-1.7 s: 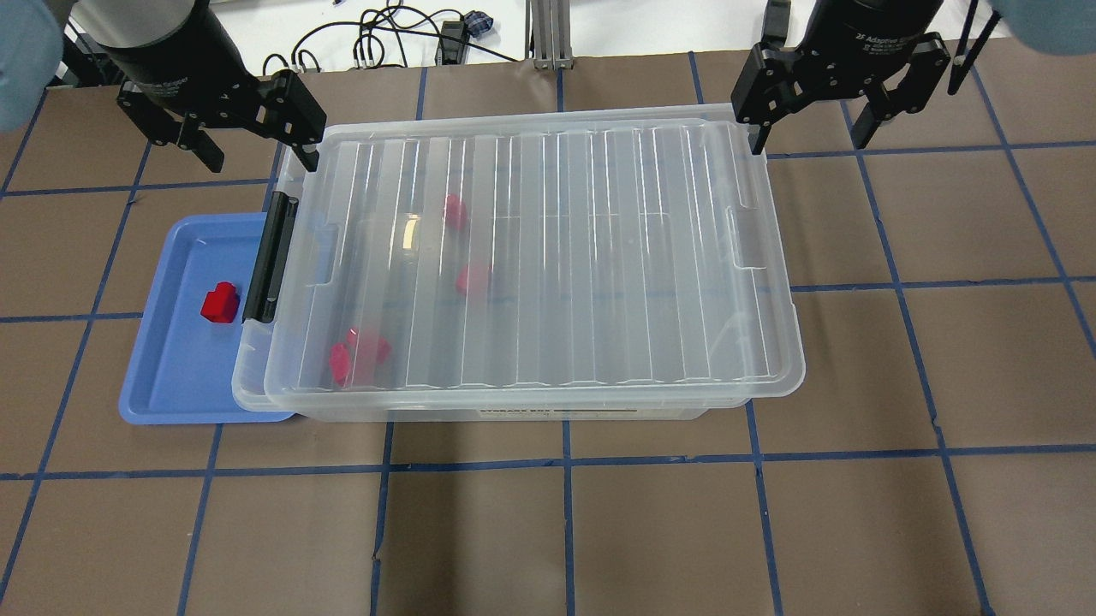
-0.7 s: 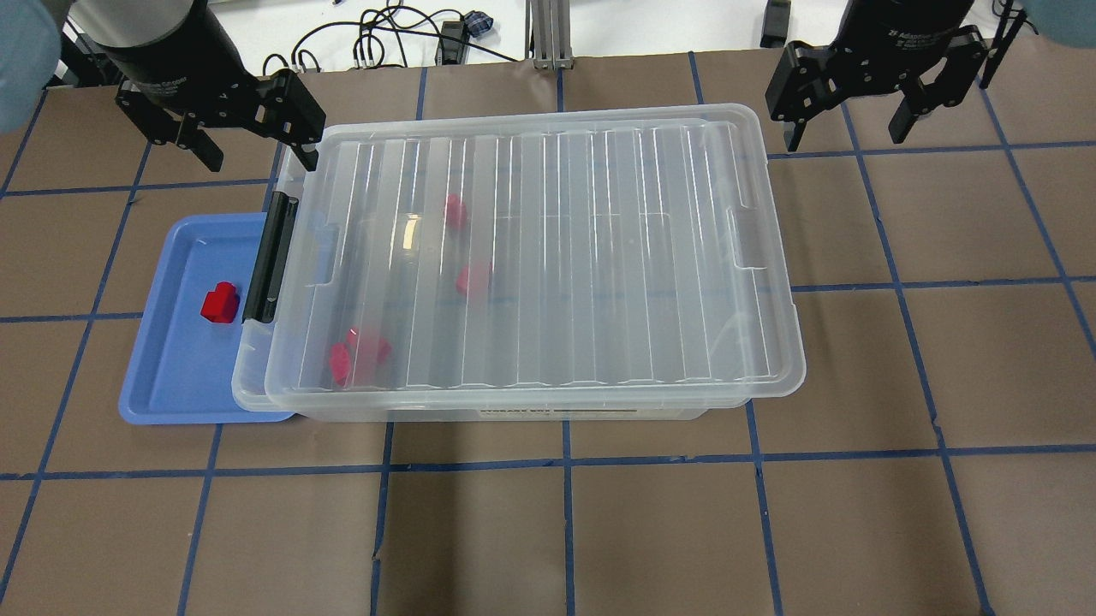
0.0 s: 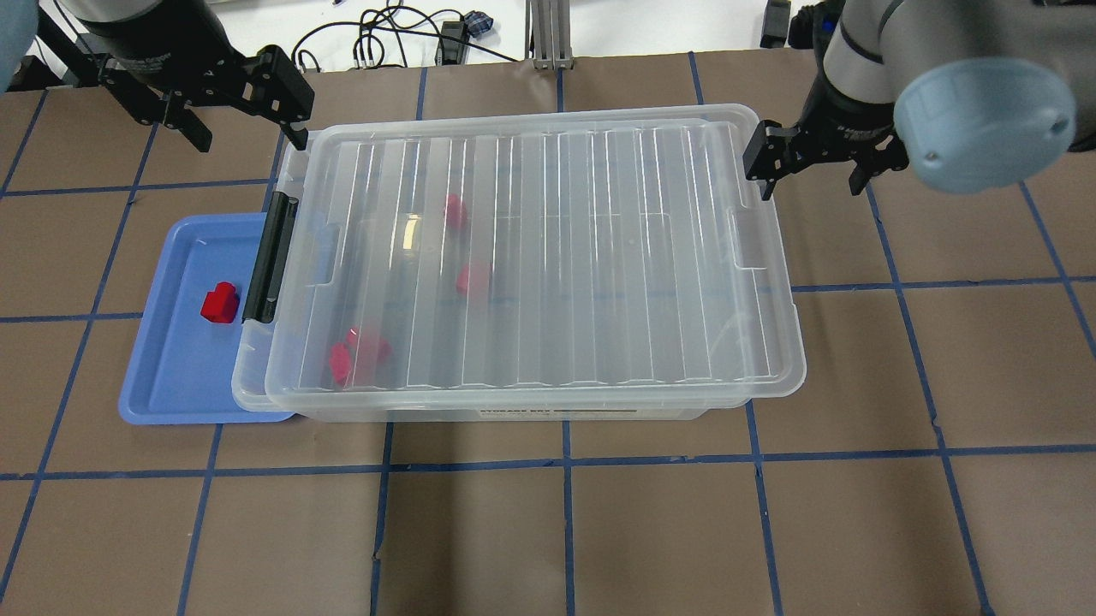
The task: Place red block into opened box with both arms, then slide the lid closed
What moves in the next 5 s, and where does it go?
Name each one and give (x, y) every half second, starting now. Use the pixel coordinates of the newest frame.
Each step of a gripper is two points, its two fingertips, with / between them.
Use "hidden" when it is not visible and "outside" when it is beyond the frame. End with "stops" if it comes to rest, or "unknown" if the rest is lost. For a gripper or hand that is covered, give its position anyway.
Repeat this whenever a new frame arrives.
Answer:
clear plastic lid: (534, 257) (536, 257) (547, 256) (568, 255) (588, 254) (613, 252) (640, 250) (656, 250) (666, 250) (673, 250) (678, 250)
red block: (219, 303) (219, 303) (219, 303) (219, 303) (219, 303) (221, 303) (223, 304) (205, 278) (177, 239) (213, 214) (286, 198)
robot's left gripper: (209, 140)/(296, 137) (130, 151)/(215, 137) (90, 213)/(161, 207) (126, 265)/(187, 263) (167, 299)/(224, 297) (190, 306)/(243, 305) (212, 307)/(249, 308) (200, 286)/(221, 287) (159, 224)/(182, 224) (217, 196)/(244, 195) (291, 202)/(318, 199)
robot's right gripper: (765, 198)/(845, 195) (756, 225)/(831, 222) (756, 229)/(830, 225) (785, 231)/(860, 228) (811, 228)/(888, 227) (837, 226)/(914, 227) (863, 227)/(942, 229) (888, 230)/(968, 235) (895, 229)/(976, 234) (902, 229)/(982, 235) (905, 228)/(986, 235)

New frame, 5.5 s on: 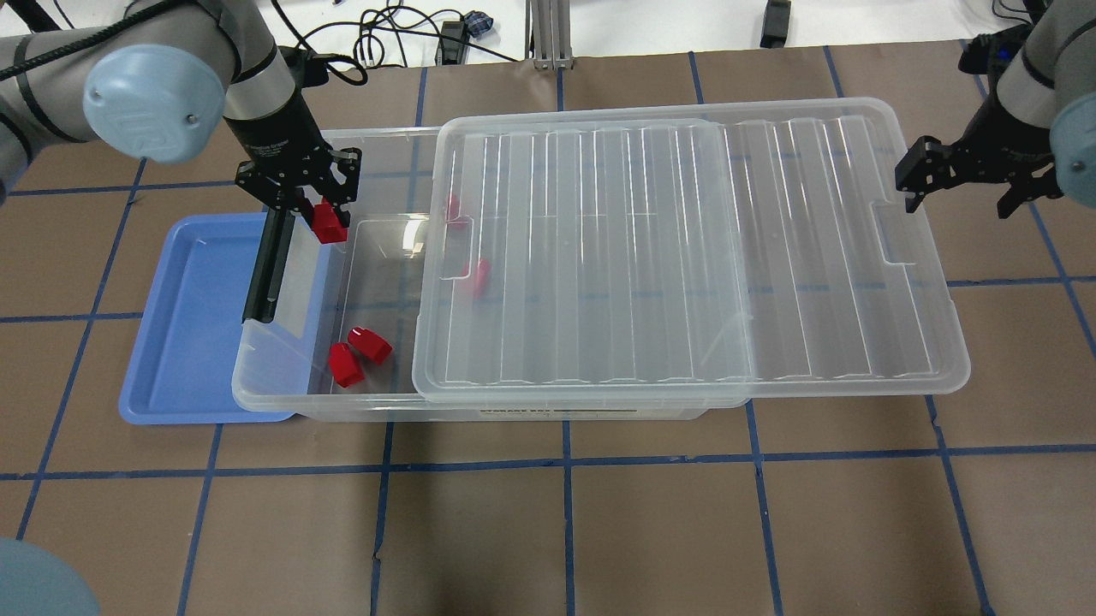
clear plastic lid: (682, 248) (682, 248) (682, 248) (682, 248) (682, 248) (682, 248) (682, 248) (682, 248) (682, 248) (682, 248) (657, 250)
red block: (329, 222) (344, 239) (366, 256) (377, 272) (381, 285) stops
robot's left gripper: (319, 225)/(345, 222) (334, 245)/(359, 241) (358, 260)/(381, 258) (370, 274)/(392, 273) (369, 280)/(391, 279) (340, 261)/(393, 257) (314, 231)/(379, 224) (260, 185)/(341, 176) (221, 160)/(311, 151) (207, 155)/(300, 148) (203, 156)/(297, 150)
robot's right gripper: (912, 206)/(997, 212) (863, 136)/(957, 142) (767, 143)/(862, 151) (758, 150)/(852, 158) (762, 150)/(856, 157) (765, 150)/(859, 158) (816, 142)/(911, 147) (961, 156)/(1054, 155) (989, 216)/(1073, 214) (959, 246)/(1037, 246) (916, 247)/(993, 248)

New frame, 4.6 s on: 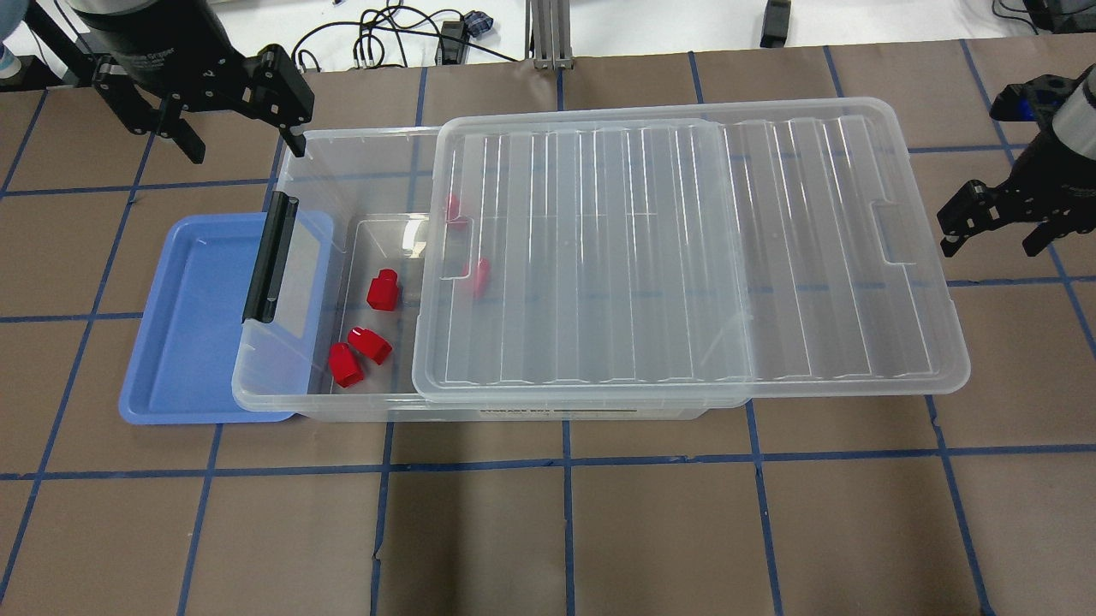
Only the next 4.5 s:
clear plastic lid: (682, 248) (650, 250) (618, 253) (563, 255) (530, 257) stops
robot's right gripper: (951, 248)/(1028, 249) (907, 246)/(984, 248) (859, 241)/(935, 241) (804, 238)/(879, 238) (782, 235)/(856, 232) (799, 155)/(887, 150) (769, 141)/(863, 139) stops

